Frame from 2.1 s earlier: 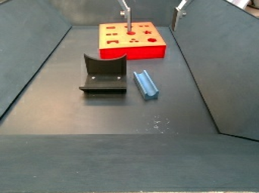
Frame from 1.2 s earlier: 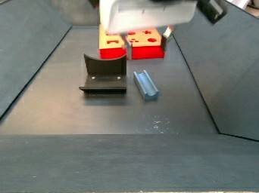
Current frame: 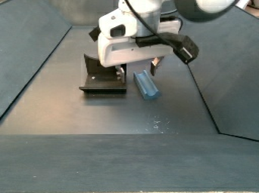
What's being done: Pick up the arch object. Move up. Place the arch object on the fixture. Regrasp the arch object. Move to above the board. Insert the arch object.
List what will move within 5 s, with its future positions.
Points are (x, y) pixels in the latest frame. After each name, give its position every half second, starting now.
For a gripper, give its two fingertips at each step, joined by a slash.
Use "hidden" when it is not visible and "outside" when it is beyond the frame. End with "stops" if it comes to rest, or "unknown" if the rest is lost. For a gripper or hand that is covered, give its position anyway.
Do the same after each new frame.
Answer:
blue arch block: (146, 85) (146, 85) (148, 84) (150, 84) (150, 83) (149, 80) (150, 69) (152, 55) (155, 37) (143, 30) (128, 31)
gripper: (125, 80)/(150, 75) (130, 81)/(154, 75) (132, 81)/(156, 76) (138, 80)/(149, 77) (138, 78)/(149, 76) (136, 78)/(147, 75) (138, 65)/(149, 63) (137, 52)/(150, 50) (139, 33)/(152, 32) (133, 25)/(149, 24) (113, 28)/(129, 29)

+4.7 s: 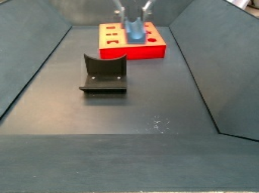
blue arch block: (135, 31) (122, 31) (110, 30) (100, 29) (102, 28) (104, 41) (105, 61) (105, 70) stops
gripper: (125, 26)/(141, 27) (106, 29)/(121, 30) (94, 29)/(110, 31) (94, 21)/(110, 22) (95, 18)/(111, 18) (97, 26)/(112, 26) (98, 53)/(111, 53) (98, 60)/(111, 60) (89, 58)/(118, 58) (85, 37)/(117, 36) (83, 16)/(117, 14)

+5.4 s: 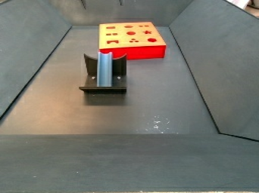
blue arch block: (105, 70) (105, 70) (105, 70) (105, 70) (105, 70) (105, 70) (105, 70) (105, 70) (105, 70) (105, 69) (103, 59)
gripper: (86, 6)/(119, 3) (85, 8)/(119, 4) (85, 9)/(119, 5) (85, 8)/(120, 5) (85, 6)/(121, 5) (84, 5)/(121, 3) (90, 27)/(124, 24) (92, 50)/(123, 47) (93, 65)/(122, 62) (92, 66)/(121, 64) (98, 54)/(111, 54)

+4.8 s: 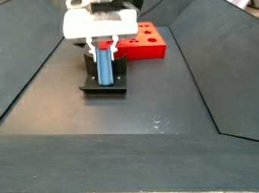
blue arch block: (105, 67) (101, 46) (99, 22) (99, 3) hidden hidden hidden hidden hidden hidden hidden
gripper: (99, 62)/(112, 61) (96, 40)/(110, 40) (94, 15)/(109, 16) outside outside outside outside outside outside outside outside

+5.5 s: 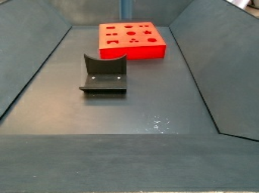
blue arch block: (126, 3) (125, 10) (124, 17) (119, 17) (113, 20) (107, 24) (108, 26) (108, 27) (109, 27) stops
gripper: outside (118, 11)/(129, 11) (119, 13)/(131, 14) (113, 13)/(124, 14) (107, 17)/(118, 17) (102, 20)/(113, 21) (102, 24)/(113, 24) (103, 23)/(114, 23) (104, 23)/(115, 23) stops

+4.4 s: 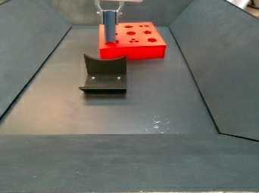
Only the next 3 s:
blue arch block: (110, 27) (111, 27) (111, 27) (112, 27) (113, 28) (114, 30) (114, 31)
gripper: (104, 23)/(115, 23) (106, 23)/(117, 24) (106, 23)/(117, 24) (106, 23)/(117, 23) (108, 24)/(119, 24) (109, 27)/(120, 27) (109, 29)/(120, 29)

